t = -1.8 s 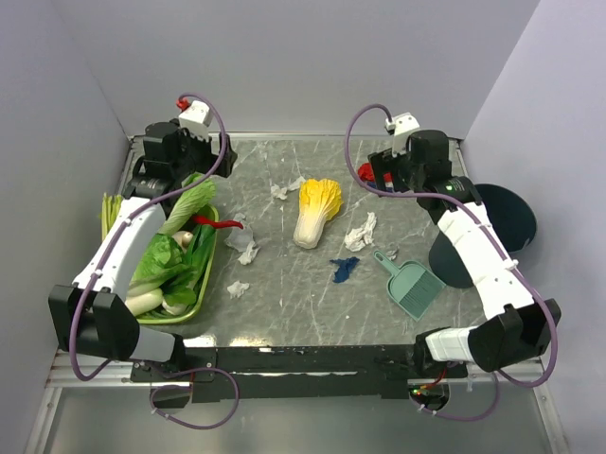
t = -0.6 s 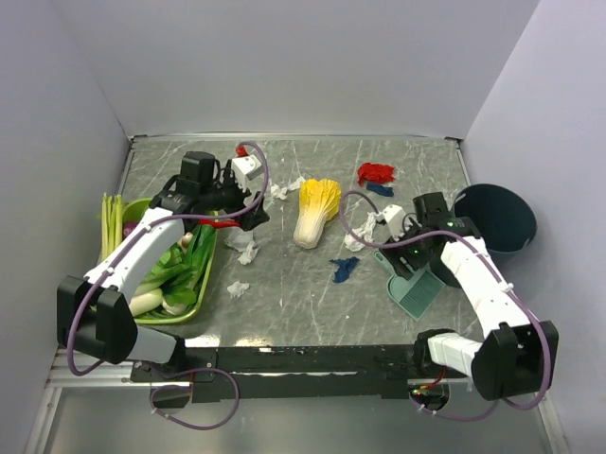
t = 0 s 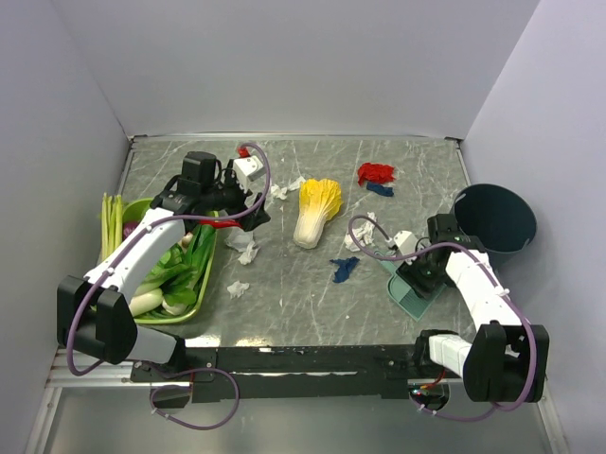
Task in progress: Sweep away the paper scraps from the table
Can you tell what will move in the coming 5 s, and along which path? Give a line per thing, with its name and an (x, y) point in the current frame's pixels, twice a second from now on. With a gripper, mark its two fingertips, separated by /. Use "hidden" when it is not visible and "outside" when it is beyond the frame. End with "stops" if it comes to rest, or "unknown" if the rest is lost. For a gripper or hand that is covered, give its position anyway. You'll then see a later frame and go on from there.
green hand brush: (410, 285) (408, 282) (406, 279) (402, 280) (401, 255) (397, 249) (377, 252) (345, 230) (323, 212) (301, 189) (286, 149)
green dustpan: (411, 286) (410, 284) (409, 282) (404, 284) (403, 261) (383, 292) (370, 319) stops
robot's left gripper: (252, 194)/(270, 217) (252, 197)/(270, 219) (255, 197)/(272, 220) (265, 195)/(282, 217) (270, 197)/(286, 220) (273, 198)/(288, 222) (277, 202)/(290, 227) (300, 193)/(299, 227) (308, 197)/(304, 228) (306, 200)/(306, 201) (268, 130)/(268, 131)
robot's right gripper: (418, 295)/(430, 280) (418, 307)/(428, 294) (424, 294)/(424, 294) (423, 301)/(423, 301) (420, 291)/(420, 291) (418, 294)/(418, 294) (401, 277)/(401, 277) (365, 243)/(365, 243) (336, 223)/(336, 223) (321, 199)/(332, 184) (338, 154)/(354, 146)

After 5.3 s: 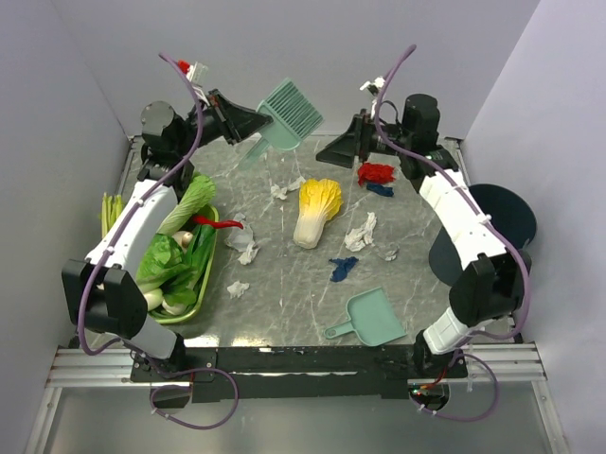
green hand brush: (283, 121) (284, 122) (286, 166) (290, 183) (299, 181) (308, 176) (310, 175) (306, 196) (304, 209) (304, 205) (304, 200)
robot's left gripper: (271, 116)/(271, 116) (272, 115)/(272, 116) (280, 159)/(280, 159) (288, 176)/(288, 176) (280, 166)/(283, 180) (280, 169)/(279, 177) (281, 179)/(281, 180) (276, 185)/(276, 186) (280, 204)/(280, 205) (280, 179)/(283, 197) (277, 165)/(278, 178)
robot's right gripper: (316, 155)/(324, 148) (294, 154)/(299, 144) (306, 163)/(313, 144) (305, 172)/(306, 167) (324, 161)/(324, 161) (329, 162)/(329, 162) (330, 161)/(328, 157) (328, 170)/(336, 140) (317, 212)/(318, 184) (312, 202)/(312, 199) (314, 196)/(315, 194)

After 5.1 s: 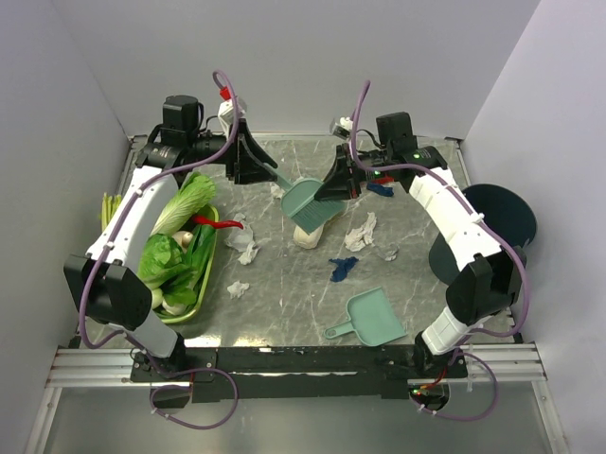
green hand brush: (304, 200) (304, 199) (301, 204) (289, 223) (278, 214) (273, 206) (270, 201) stops
green dustpan: (370, 319) (370, 319) (370, 319) (370, 319) (370, 319) (369, 316) (368, 315) (366, 315) (361, 310) stops
robot's left gripper: (277, 167)/(278, 177) (281, 175)/(281, 178) (282, 183)/(282, 184) (272, 203)/(272, 204) (264, 198)/(265, 199) (260, 191)/(261, 192) (257, 187)/(258, 188) stops
robot's right gripper: (314, 196)/(314, 194) (313, 194)/(313, 192) (320, 201)/(324, 188) (355, 270)/(359, 253) (375, 285)/(375, 264) (370, 290)/(365, 271) (359, 278)/(353, 259) (367, 289)/(363, 280) (331, 282)/(326, 271) (369, 294)/(365, 277) (394, 329)/(382, 310)

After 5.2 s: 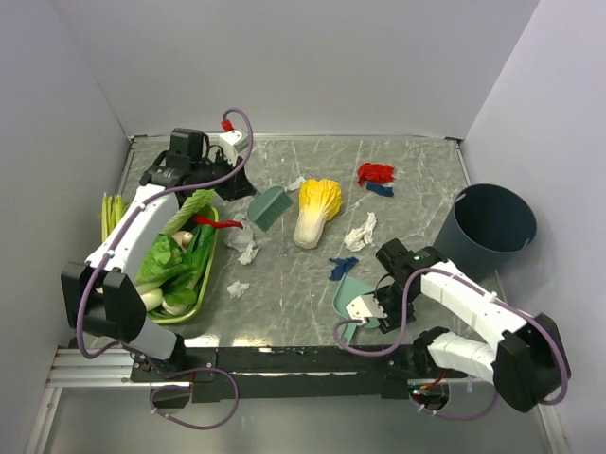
green dustpan: (357, 305) (355, 305) (354, 305) (354, 305) (354, 305) (362, 312) (368, 295) (373, 291) (378, 290) stops
robot's right gripper: (392, 327)/(381, 310) (383, 290)/(375, 274) (362, 269)/(368, 253) (371, 283)/(388, 279) (374, 289)/(383, 289) (378, 291)/(382, 291) (380, 272)/(381, 272) (373, 264)/(376, 260) (386, 263)/(398, 243) (397, 312)/(406, 283) (404, 317)/(411, 293)

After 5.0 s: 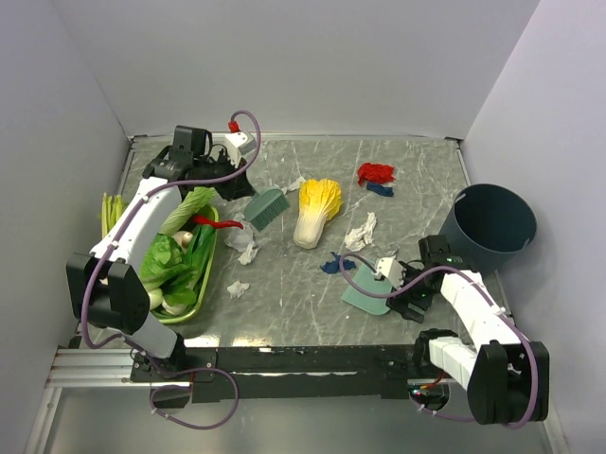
green hand brush: (263, 205) (260, 197) (255, 186) (262, 163) (279, 173) (266, 200) (246, 192) (245, 210) (264, 232) (243, 258) (236, 271)
green dustpan: (378, 290) (378, 293) (379, 296) (377, 289) (379, 274) (374, 263) (365, 266) (363, 270) (363, 275) (358, 281) (349, 288)
twisted white paper scrap: (287, 188) (287, 188) (287, 188) (287, 188) (285, 193) (271, 221) (265, 226) (266, 227) (290, 250) (297, 257) (298, 259)
crumpled grey-white paper scrap: (242, 241) (242, 241) (242, 241) (242, 241) (242, 241) (242, 241) (242, 241) (244, 249) (260, 271) (253, 281) (259, 280)
robot's left gripper: (254, 190)/(255, 191) (253, 185)/(254, 186) (247, 173)/(248, 174) (260, 146)/(261, 147) (273, 157)/(274, 157) (256, 192)/(257, 192) (241, 170)/(243, 171) (242, 197)/(243, 198) (269, 222)/(270, 223) (239, 241)/(240, 242) (233, 264)/(233, 265)
robot's right gripper: (404, 317)/(411, 292) (407, 314)/(410, 300) (411, 313)/(413, 304) (410, 310)/(414, 301) (408, 298)/(413, 291) (406, 287)/(411, 278) (394, 293)/(399, 285) (395, 292)/(399, 284) (396, 295)/(399, 286) (395, 296)/(397, 286) (384, 299)/(385, 290)

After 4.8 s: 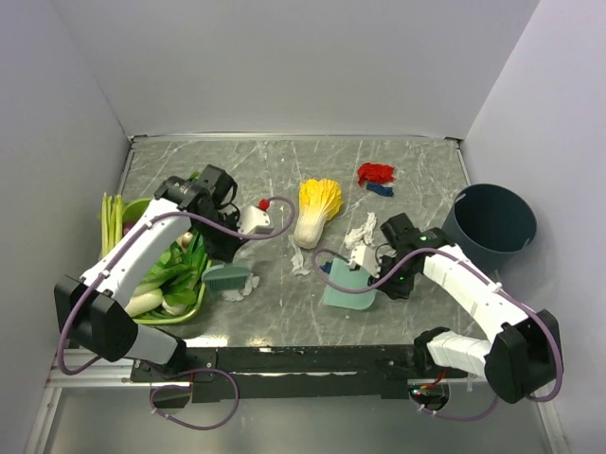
green hand brush: (226, 272) (246, 270) (253, 236) (257, 239) (273, 257) (268, 245) (247, 241) (271, 259) (289, 261) (285, 245) (276, 242)
green dustpan: (355, 285) (344, 291) (347, 285) (343, 291) (330, 286) (323, 285) (327, 289) (328, 290) (331, 292) (331, 290) (337, 295)
twisted white paper scrap: (297, 257) (299, 261) (304, 261) (305, 259) (306, 259) (304, 258) (304, 259) (306, 261) stops
crumpled grey-white paper scrap: (245, 283) (272, 278) (288, 268) (290, 265) (295, 269) (295, 270) (293, 270) (300, 275) (309, 282) (310, 282) (315, 286)
small white paper scrap: (233, 294) (250, 288) (277, 283) (279, 284) (287, 288) (287, 288) (287, 288) (292, 291) (304, 296) (306, 295) (312, 301)
robot's left gripper: (230, 259)/(231, 260) (251, 258)/(251, 259) (256, 229)/(256, 231) (255, 223)/(256, 224) (270, 238)/(271, 239) (261, 229)/(262, 230) (240, 222)/(242, 223) (256, 242)/(257, 243) (288, 239)/(289, 240) (279, 225)/(280, 225) (265, 213)/(266, 214)
robot's right gripper: (391, 298)/(393, 288) (379, 297)/(380, 288) (385, 291)/(386, 281) (380, 297)/(382, 288) (366, 290)/(368, 281) (358, 290)/(359, 281) (361, 294)/(362, 285) (364, 298)/(366, 288) (361, 295)/(363, 286) (363, 298)/(365, 289) (369, 305)/(371, 296)

